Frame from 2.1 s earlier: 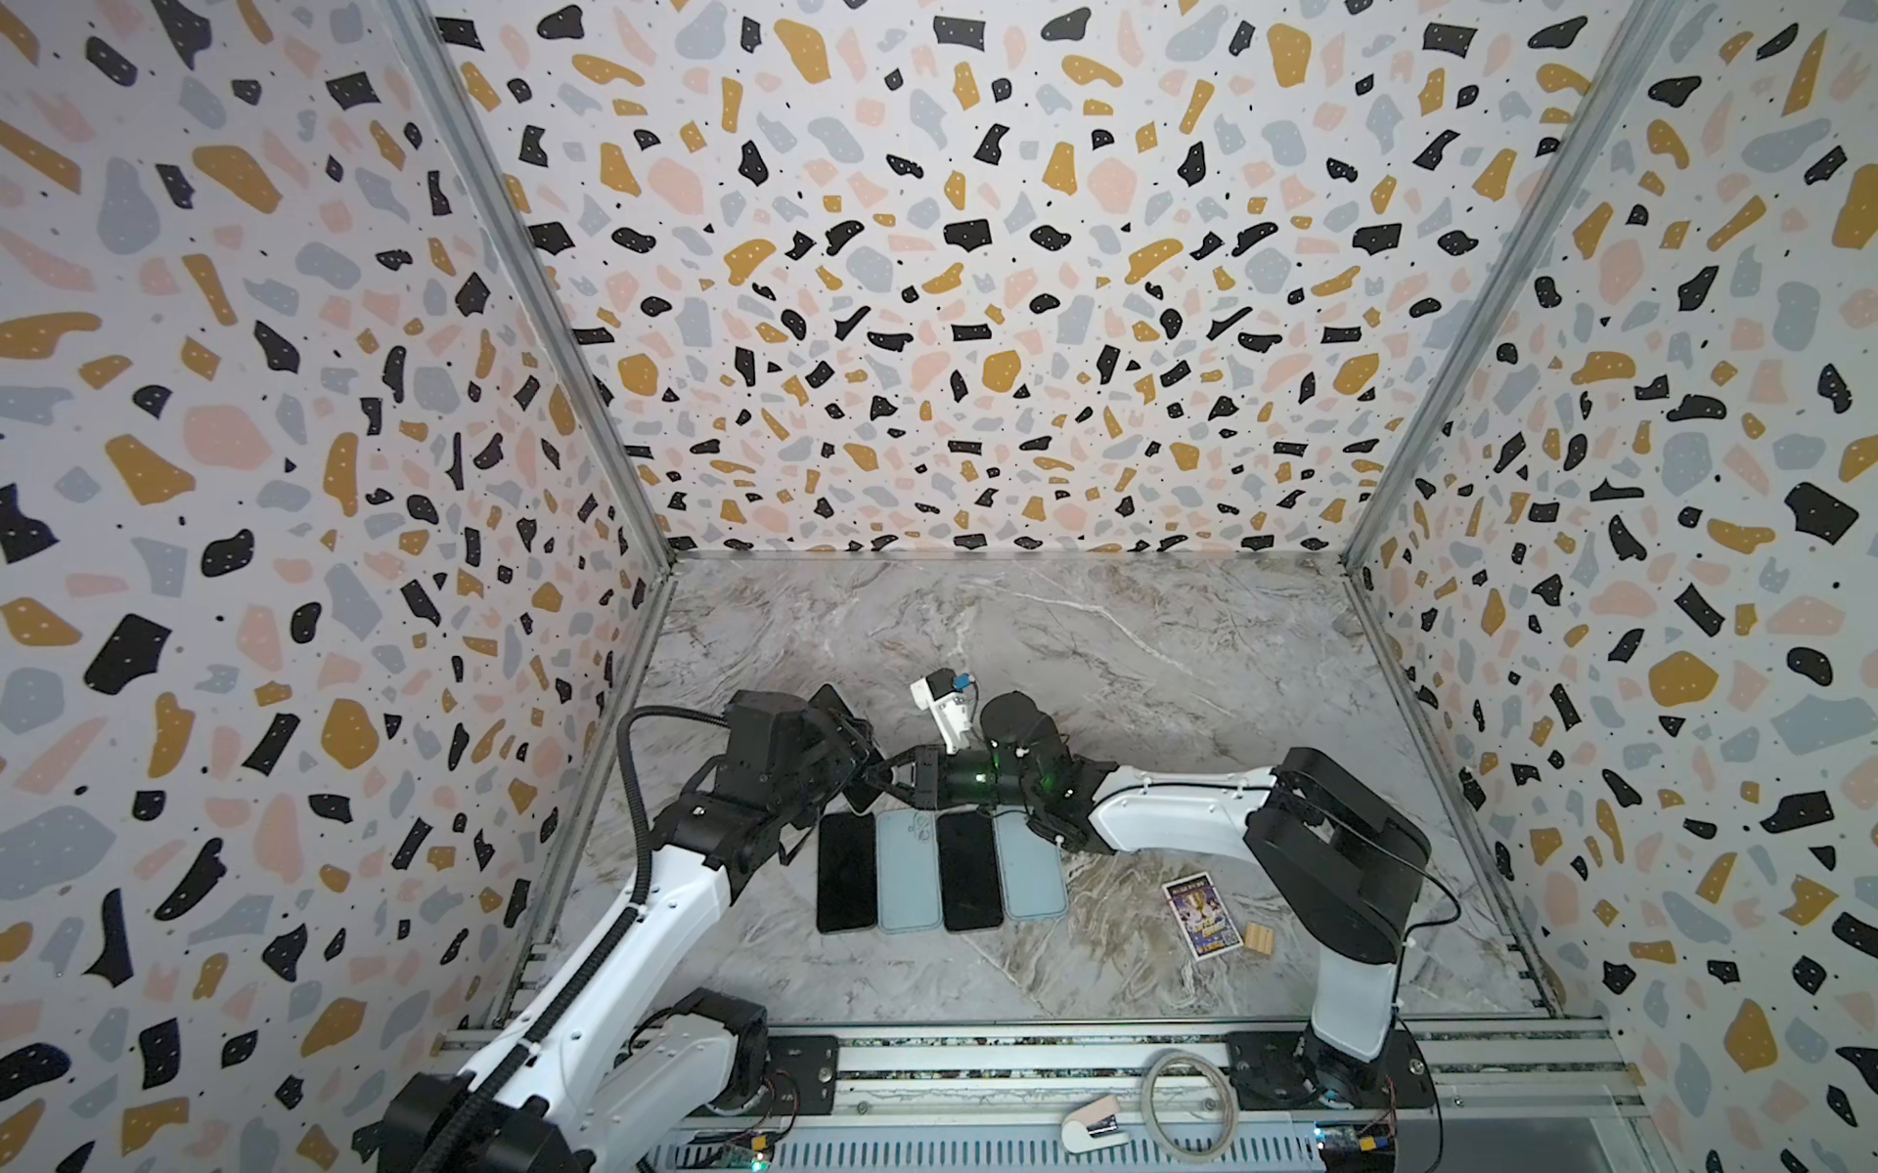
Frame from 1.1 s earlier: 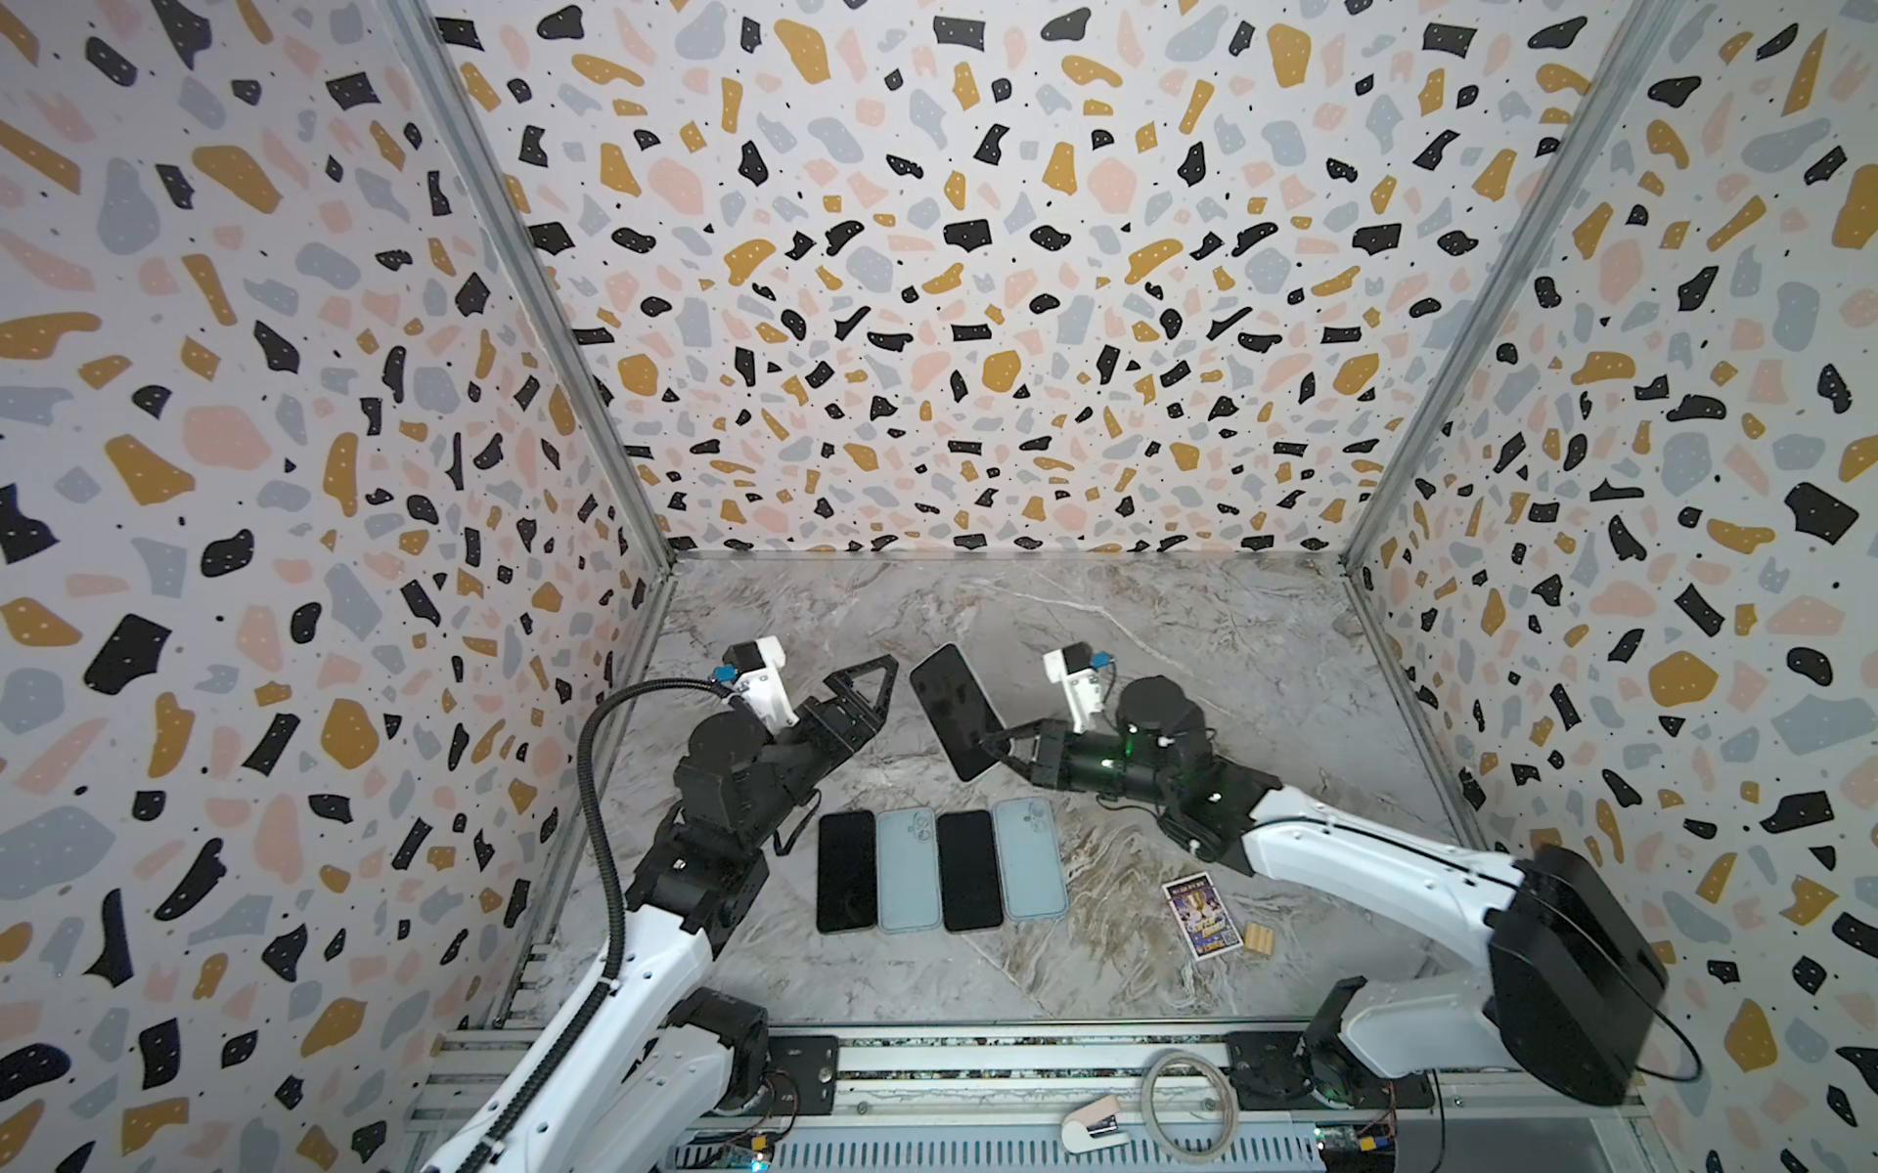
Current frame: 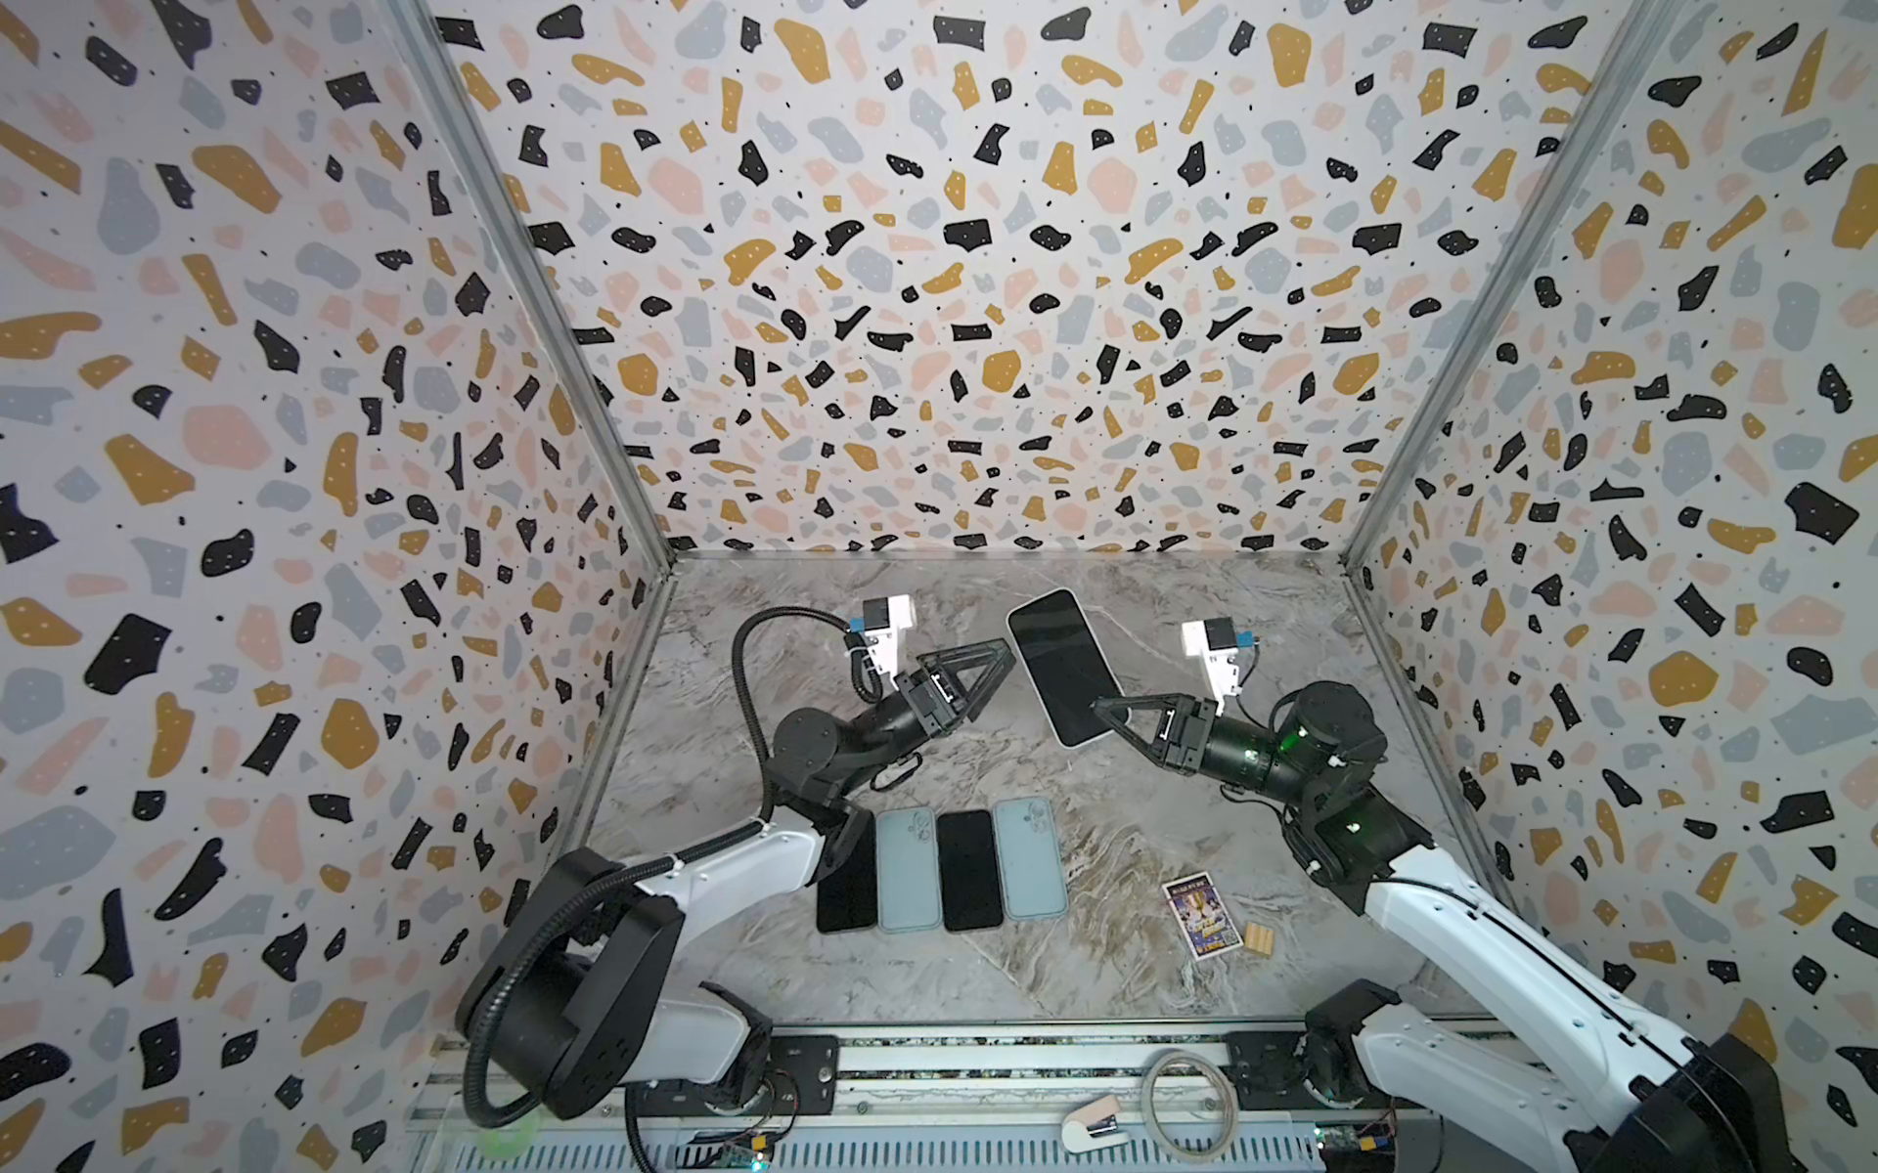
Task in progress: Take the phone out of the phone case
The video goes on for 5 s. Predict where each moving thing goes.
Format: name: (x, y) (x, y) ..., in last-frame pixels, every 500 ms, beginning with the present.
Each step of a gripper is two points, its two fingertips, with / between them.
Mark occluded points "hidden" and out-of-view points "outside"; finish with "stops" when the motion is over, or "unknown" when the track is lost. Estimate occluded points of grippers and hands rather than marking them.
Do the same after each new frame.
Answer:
black phone: (1068, 666) (1064, 673) (1061, 680) (1058, 683) (1055, 683) (1052, 683) (1035, 670) (1022, 673) (1021, 677) (1029, 685) (1036, 692)
light blue phone case: (1068, 666) (1064, 673) (1061, 680) (1058, 683) (1055, 683) (1052, 683) (1035, 670) (1022, 673) (1021, 677) (1029, 685) (1036, 692)
robot's left gripper: (1012, 658)/(1007, 649) (1038, 665)/(1031, 659) (1043, 670)/(1039, 665) (1046, 674)/(1044, 672) (1047, 676)/(1046, 674) (1046, 677)/(1046, 676) (1006, 638)/(1005, 637) (999, 663)/(998, 661) (990, 661)/(988, 660) (1008, 675)/(1007, 673) (1013, 681)/(1011, 679)
robot's right gripper: (1096, 708)/(1097, 709) (1091, 716)/(1091, 717) (1090, 721)/(1090, 722) (1091, 728)/(1092, 728) (1093, 735)/(1093, 735) (1093, 738)/(1095, 737) (1108, 779)/(1105, 757) (1069, 796)/(1068, 761) (1070, 795)/(1067, 765) (1067, 781)/(1066, 762) (1065, 773)/(1064, 765)

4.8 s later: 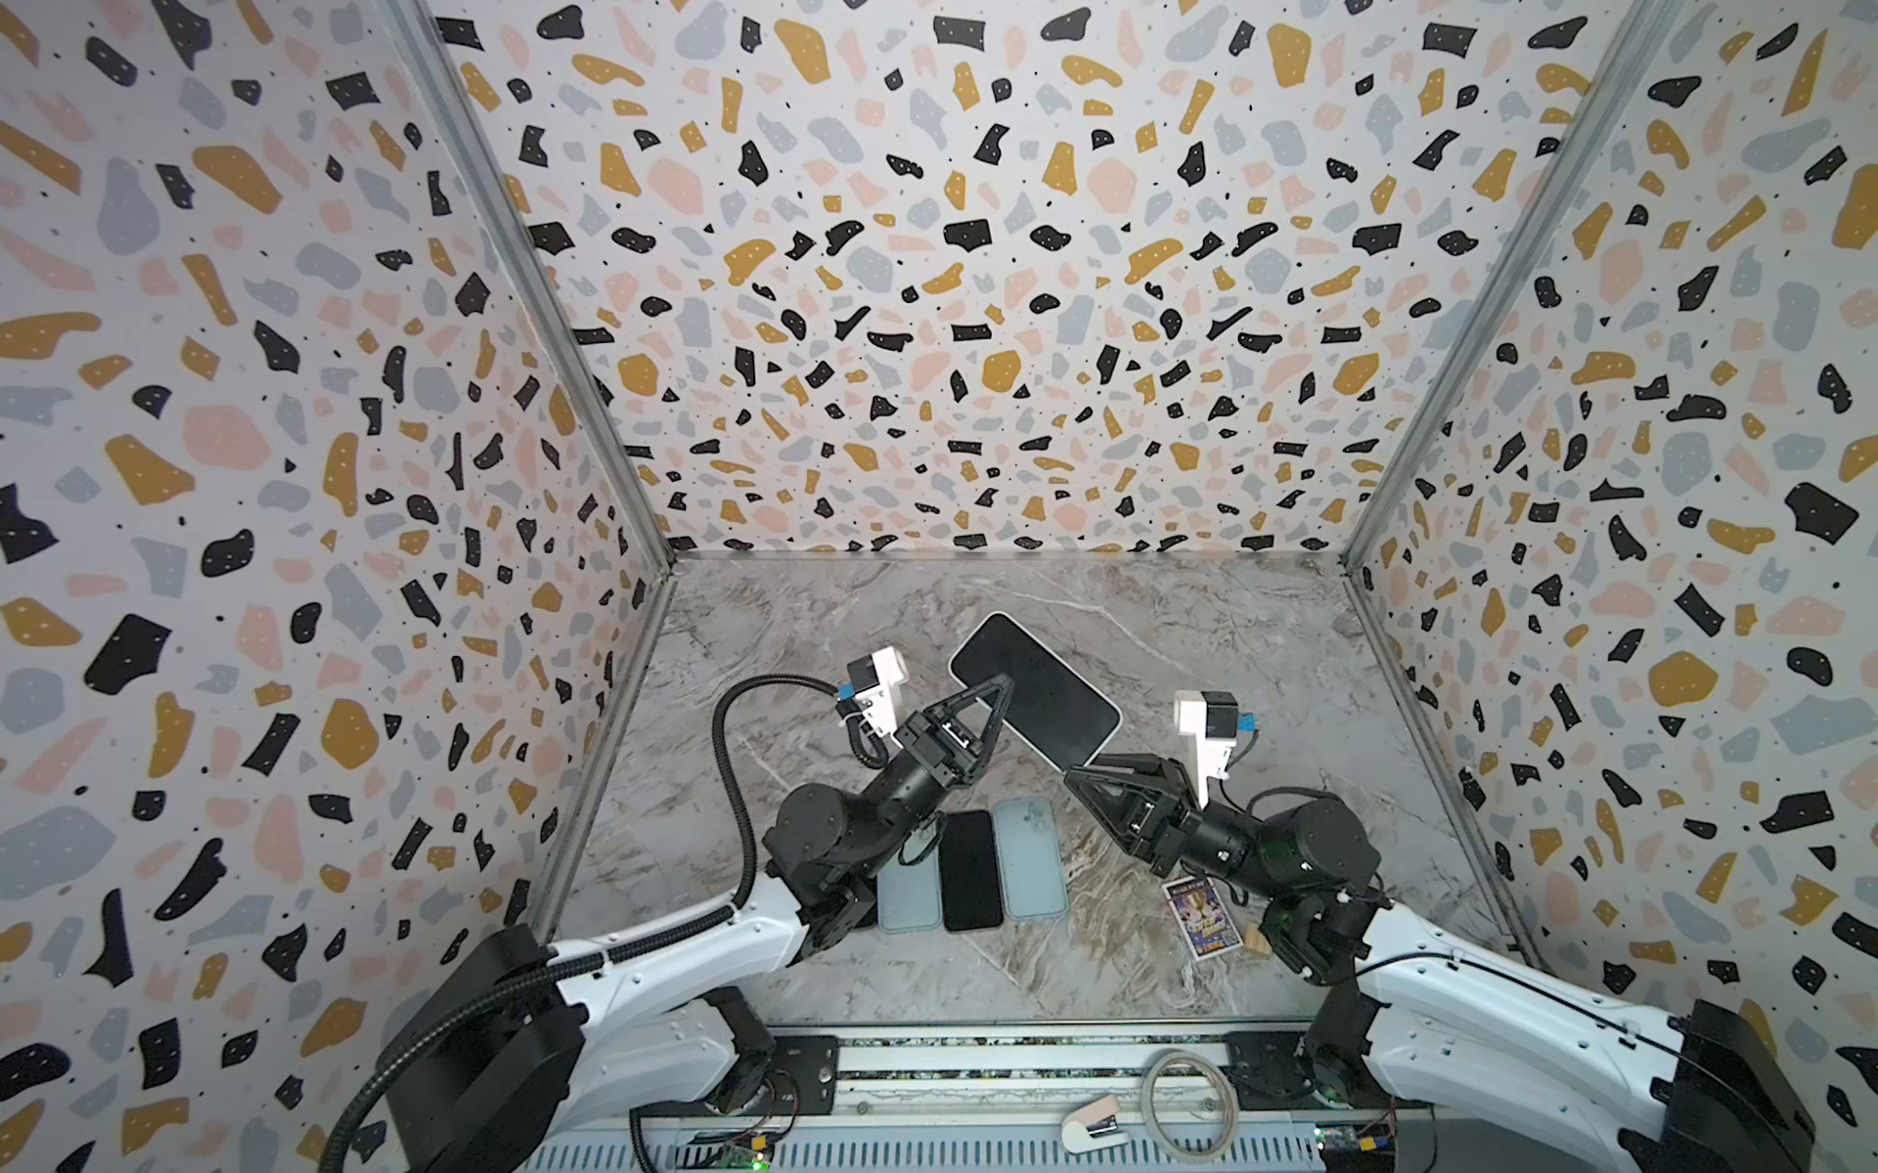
black phone: (1036, 692) (1036, 692) (1042, 695) (1054, 694) (1061, 688) (1073, 699) (1060, 702) (1069, 699) stops
light blue phone case: (1036, 692) (1036, 692) (1042, 695) (1054, 694) (1061, 688) (1073, 699) (1060, 702) (1069, 699) stops
robot's left gripper: (1011, 680)/(1009, 678) (1012, 679)/(1010, 678) (1017, 685)/(1016, 683) (1034, 680)/(1033, 677) (1042, 670)/(1042, 667) (1050, 672)/(1051, 668) (1039, 687)/(1041, 684) (1056, 675)/(1056, 674) stops
robot's right gripper: (1070, 774)/(1069, 760) (1064, 773)/(1064, 767) (1066, 782)/(1066, 776) (1071, 780)/(1073, 772) (1063, 780)/(1066, 771) (1071, 777)/(1074, 768) (1122, 806)/(1141, 767) (1154, 788)/(1153, 756) (1154, 790)/(1144, 768) (1142, 783)/(1132, 765) (1135, 777)/(1131, 768)

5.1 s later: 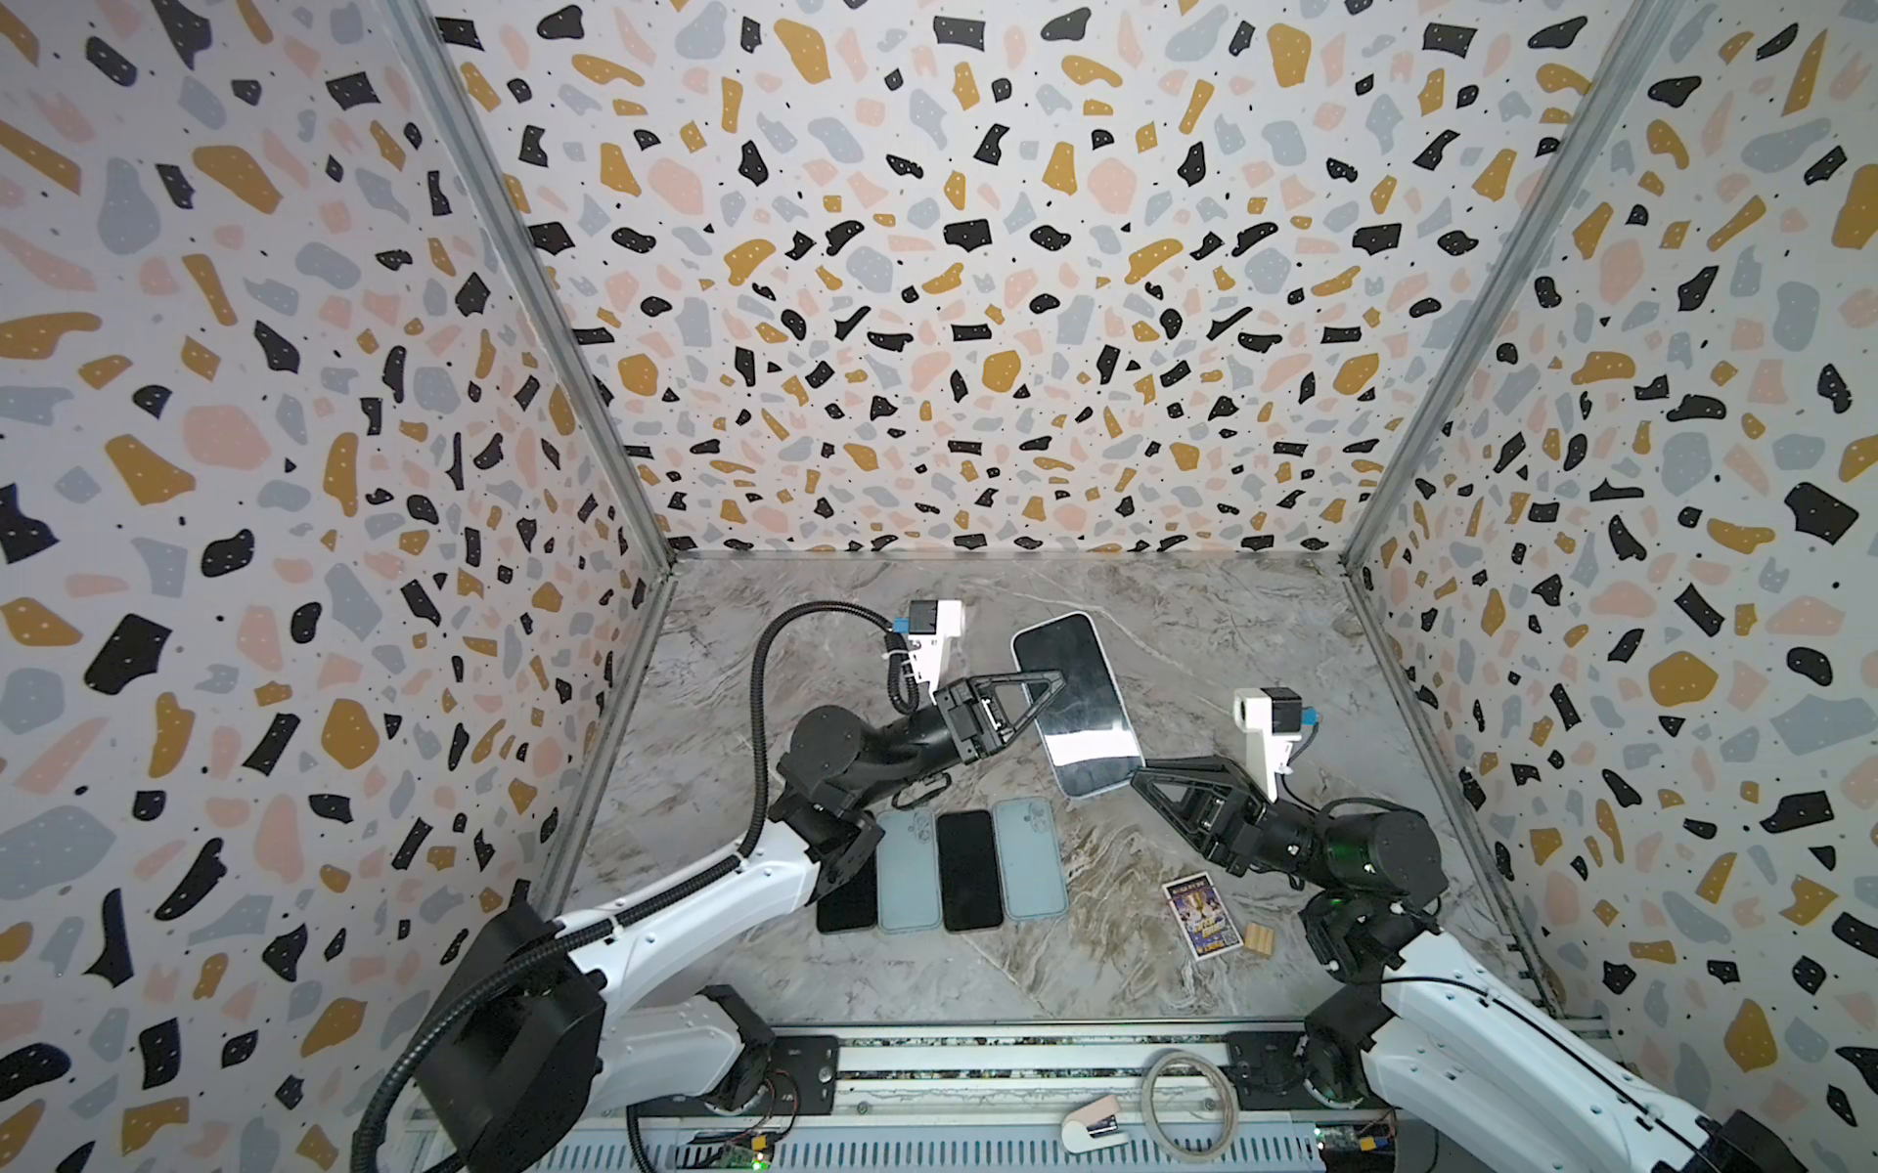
robot's left gripper: (1062, 679)/(1062, 679) (1068, 674)/(1067, 673) (1075, 684)/(1074, 683) (1077, 686)/(1077, 686) (1078, 687)/(1078, 686) (1080, 685)/(1080, 684) (1091, 688)/(1090, 687) (1094, 684)/(1092, 682) (1098, 676)/(1095, 675) (1089, 684)/(1090, 684) (1095, 694)/(1098, 692)
robot's right gripper: (1135, 777)/(1131, 769) (1146, 772)/(1143, 767) (1169, 803)/(1152, 769) (1160, 794)/(1143, 766) (1159, 786)/(1147, 769) (1155, 780)/(1151, 773) (1163, 787)/(1159, 780) (1164, 789)/(1158, 780) (1154, 786)/(1147, 773) (1183, 803)/(1172, 778) (1150, 824)/(1140, 815)

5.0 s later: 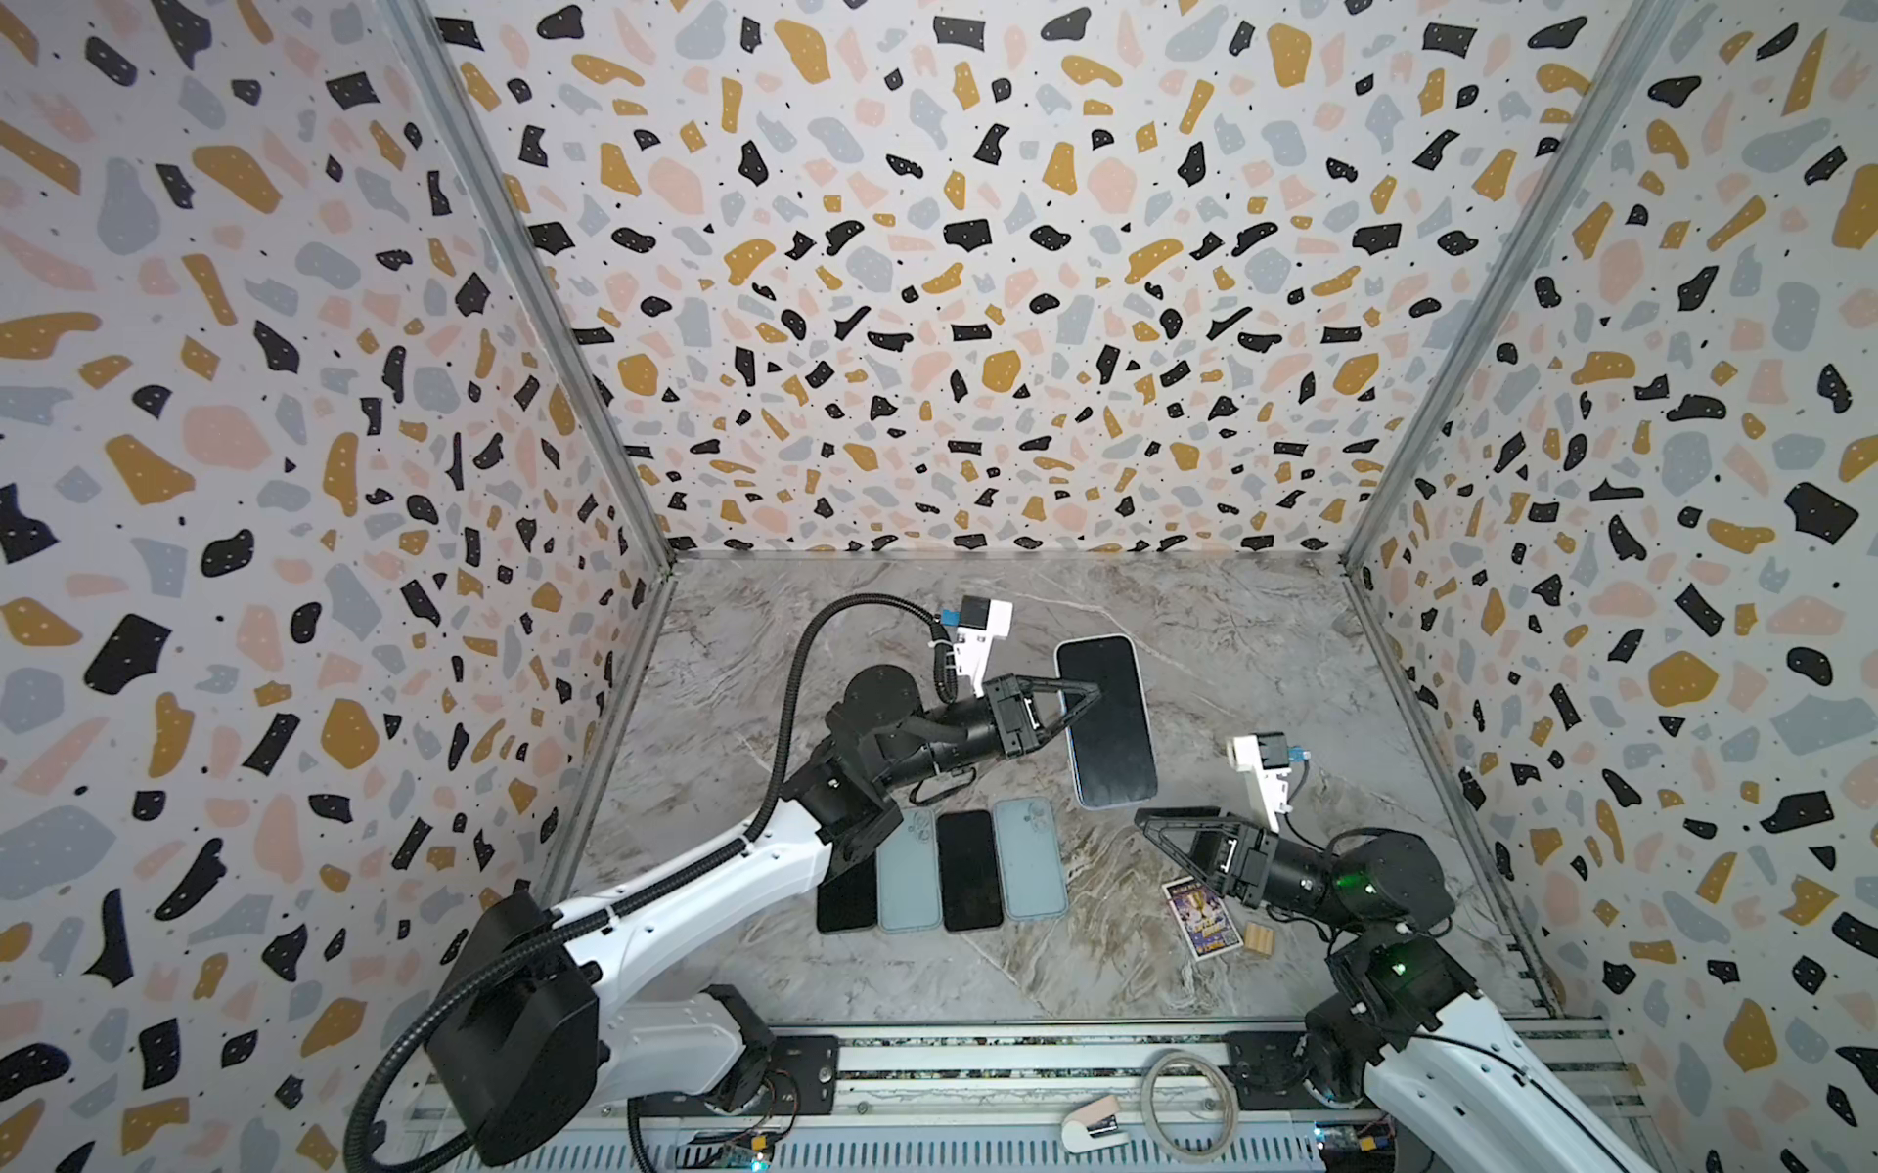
black phone: (1106, 721) (1106, 721) (1106, 721) (1106, 721) (1106, 721) (1114, 745) (1119, 756) stops
light blue phone case: (1106, 721) (1106, 721) (1106, 721) (1106, 721) (1106, 721) (1114, 747) (1119, 757) stops
robot's left gripper: (1096, 694)/(1098, 692) (1097, 694)/(1100, 692) (1096, 696)/(1099, 695) (1098, 697)/(1100, 696) (1097, 702)/(1099, 701) (1105, 721)/(1107, 719) (1111, 734)/(1113, 732) (1105, 751)/(1118, 742) (1050, 719)/(1092, 720) (1051, 686)/(1133, 751) (1112, 769)/(1158, 859)

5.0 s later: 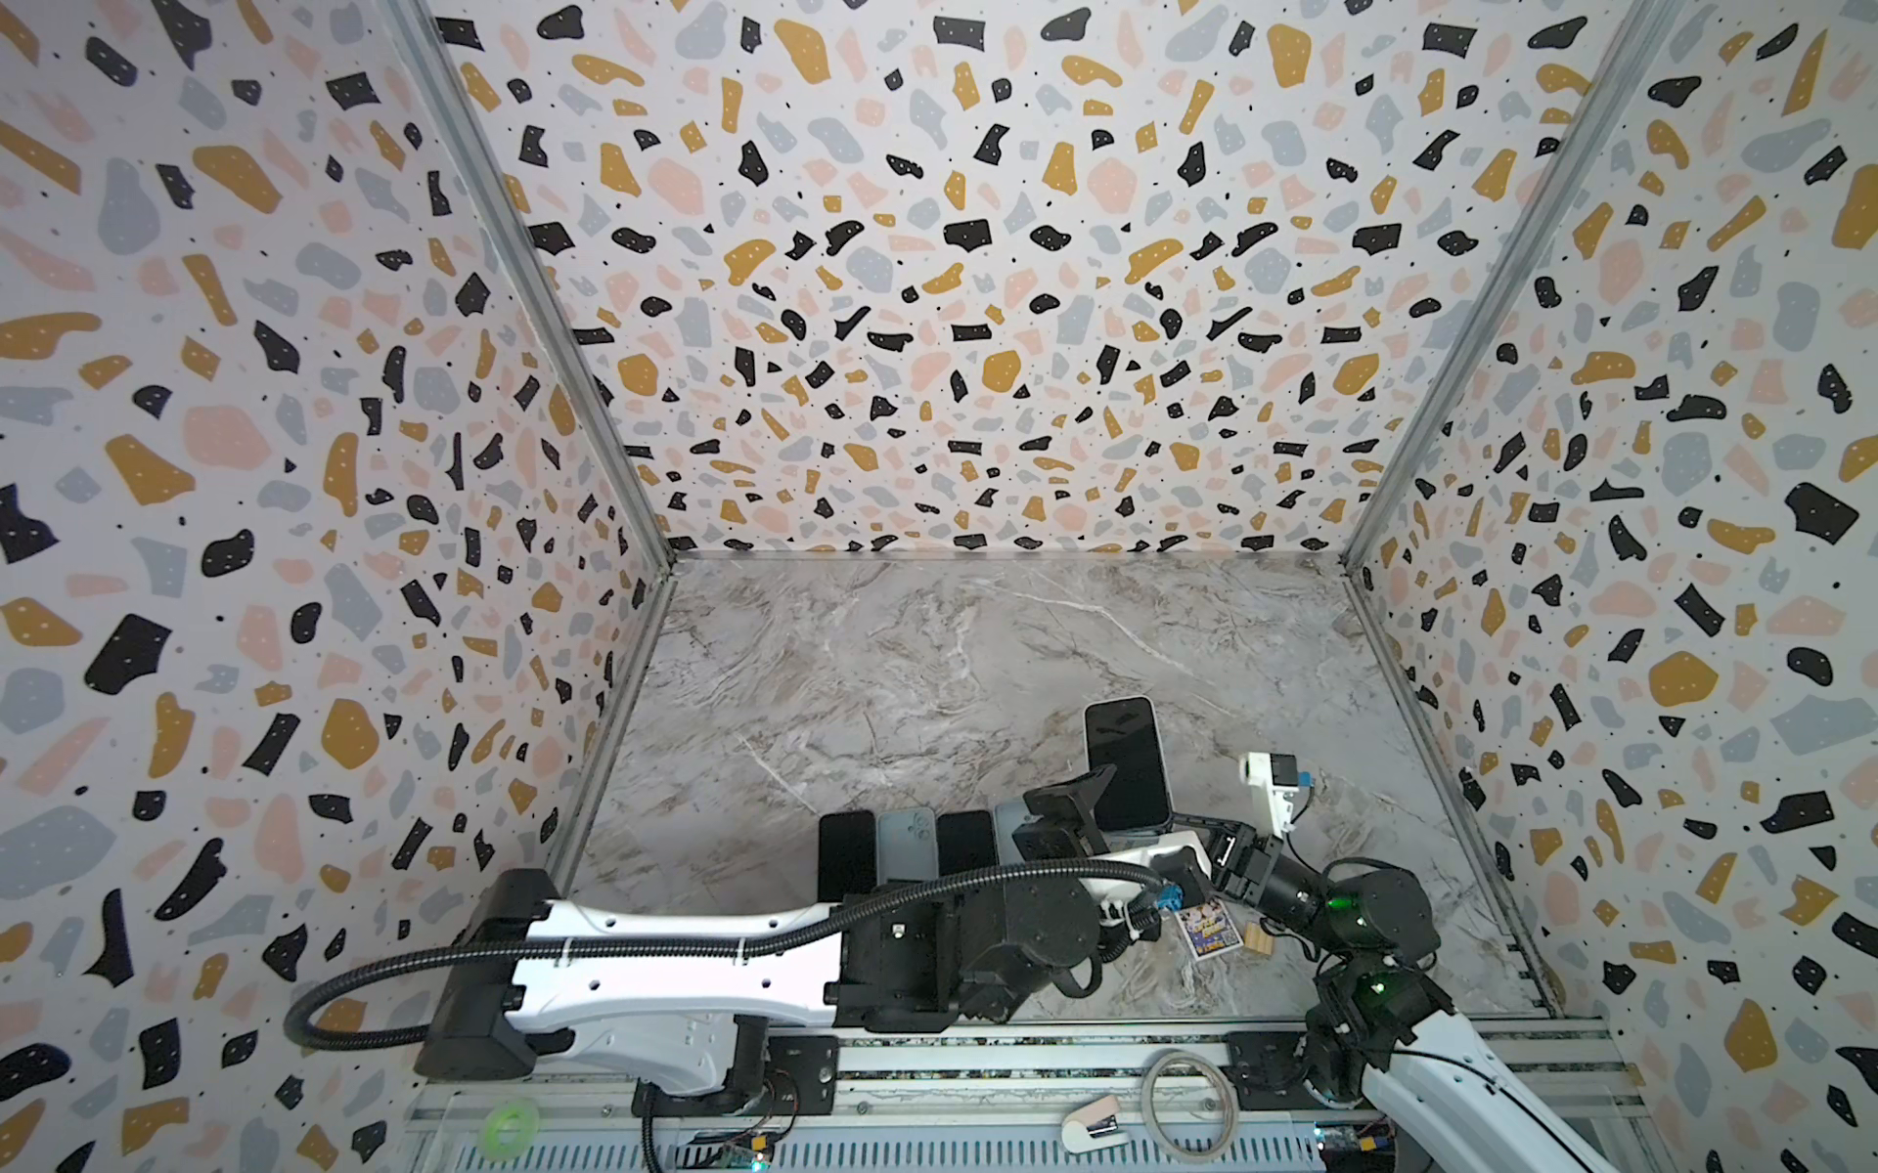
robot's left gripper: (1112, 769)/(1158, 859) (1123, 777)/(1152, 855) (1121, 764)/(1146, 835) (1129, 761)/(1150, 830) (1134, 762)/(1153, 829) (1136, 763)/(1153, 829) (1139, 760)/(1157, 826) (1143, 767)/(1156, 822) (1149, 773)/(1157, 811) (1155, 785)/(1159, 802) (1154, 785)/(1157, 794)

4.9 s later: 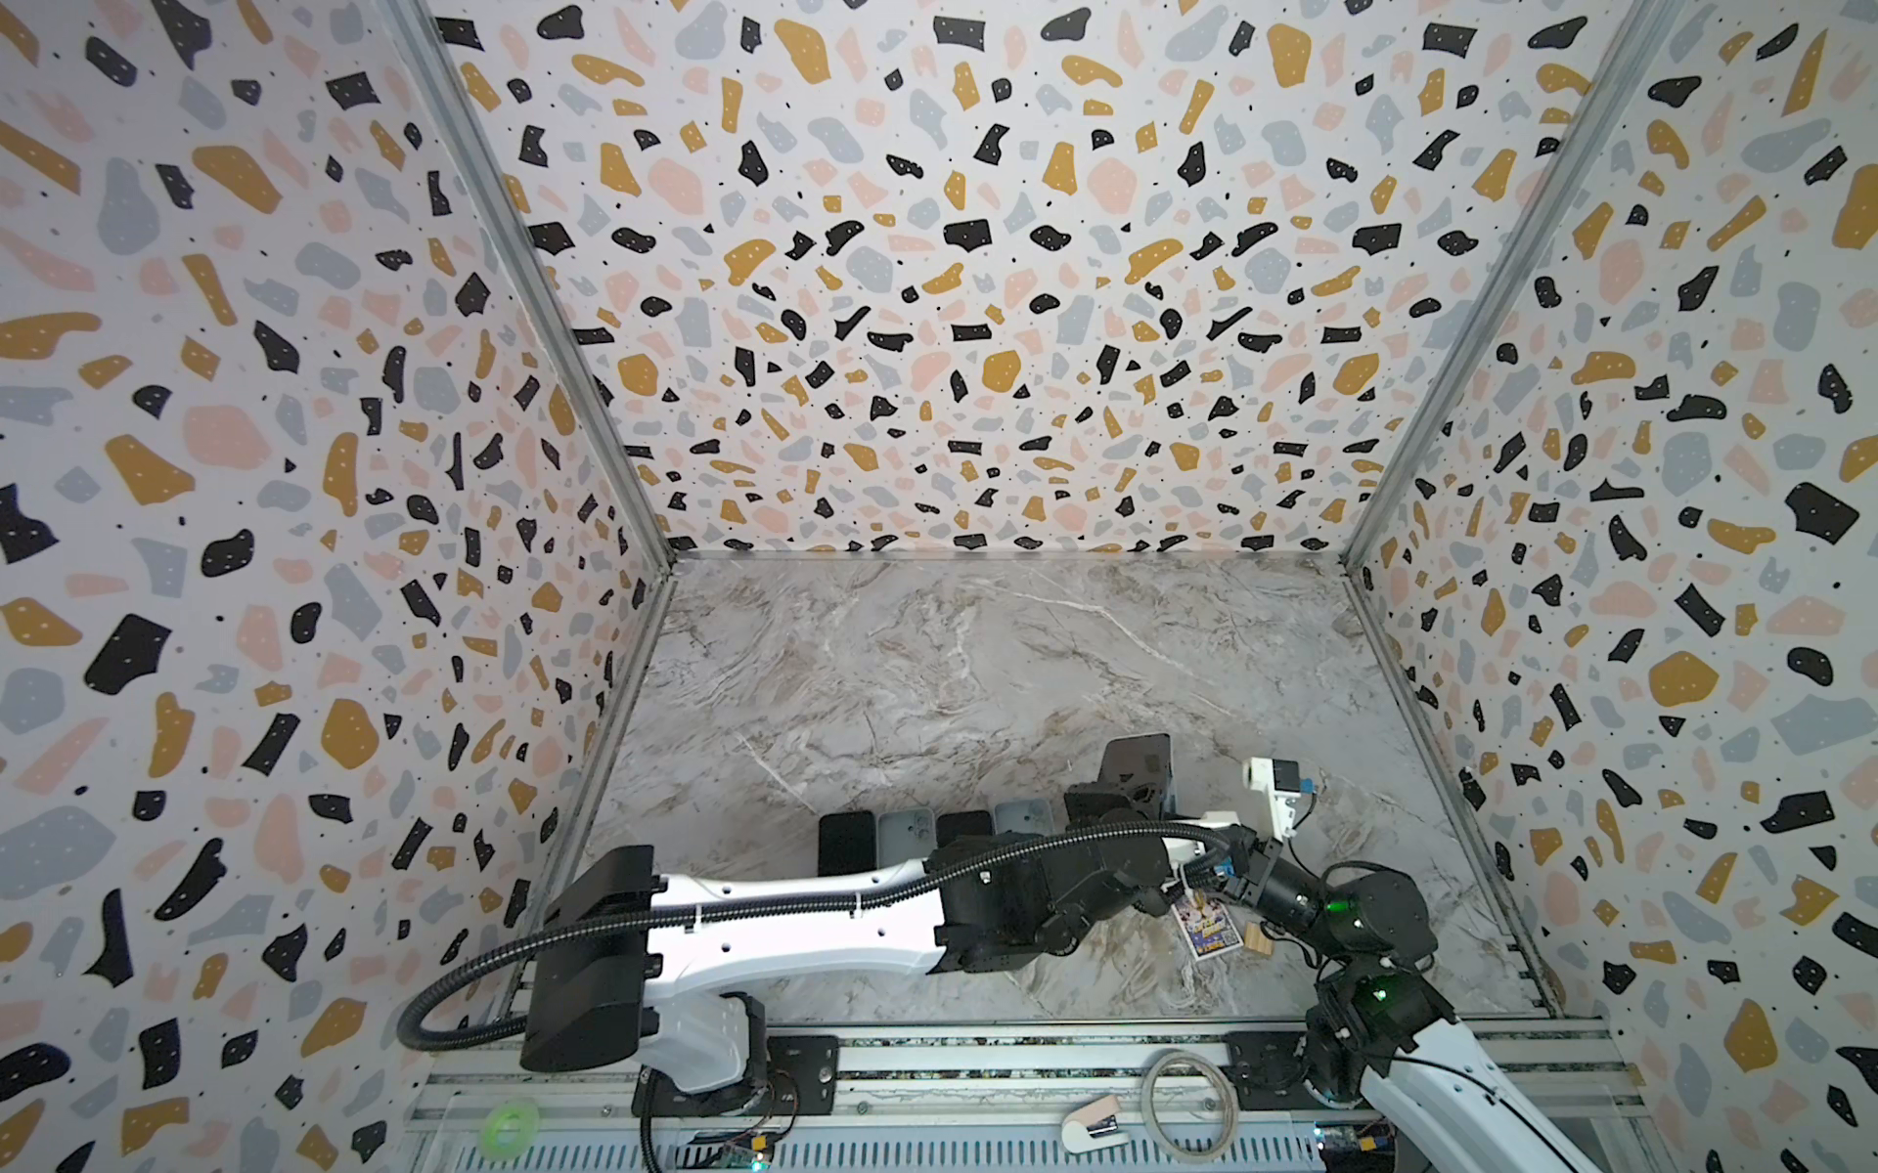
black phone: (1133, 786) (1131, 782) (1120, 772) (1111, 780) (1101, 824) (1095, 843) stops
light blue phone case: (1136, 786) (1134, 782) (1135, 767) (1151, 775) (1178, 782) (1171, 794) (1168, 797) stops
robot's left gripper: (1155, 786)/(1157, 795) (1153, 784)/(1155, 792) (1145, 769)/(1147, 777) (1131, 771)/(1135, 780) (1124, 821)/(1126, 828) (1121, 844)/(1123, 851) (1118, 854)/(1120, 861) (1118, 855)/(1120, 862) (1115, 856)/(1117, 862) (1113, 861)/(1116, 872) (1107, 867)/(1114, 891)
robot's right gripper: (1155, 821)/(1153, 821) (1155, 820)/(1153, 821) (1152, 823)/(1152, 825) (1168, 824)/(1169, 828) (1195, 823)/(1199, 826) (1188, 835)/(1192, 838) stops

